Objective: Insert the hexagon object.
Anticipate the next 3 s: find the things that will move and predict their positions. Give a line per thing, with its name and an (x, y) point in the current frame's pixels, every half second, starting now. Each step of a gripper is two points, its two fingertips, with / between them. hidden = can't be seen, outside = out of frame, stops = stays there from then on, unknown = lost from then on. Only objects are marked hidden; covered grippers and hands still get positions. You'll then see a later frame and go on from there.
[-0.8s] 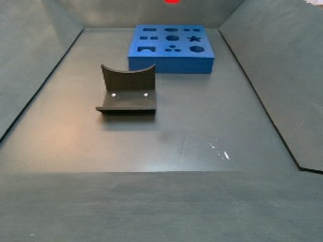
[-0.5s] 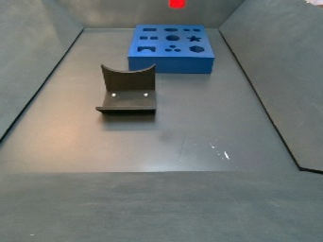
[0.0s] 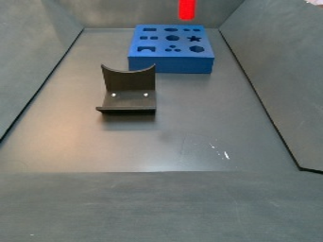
red hexagonal peg: (187, 10) (195, 14) (197, 18) (199, 24) (202, 26) (205, 28) (204, 33)
robot gripper: outside outside outside outside outside (199, 9)/(217, 13) (198, 18)/(216, 22)

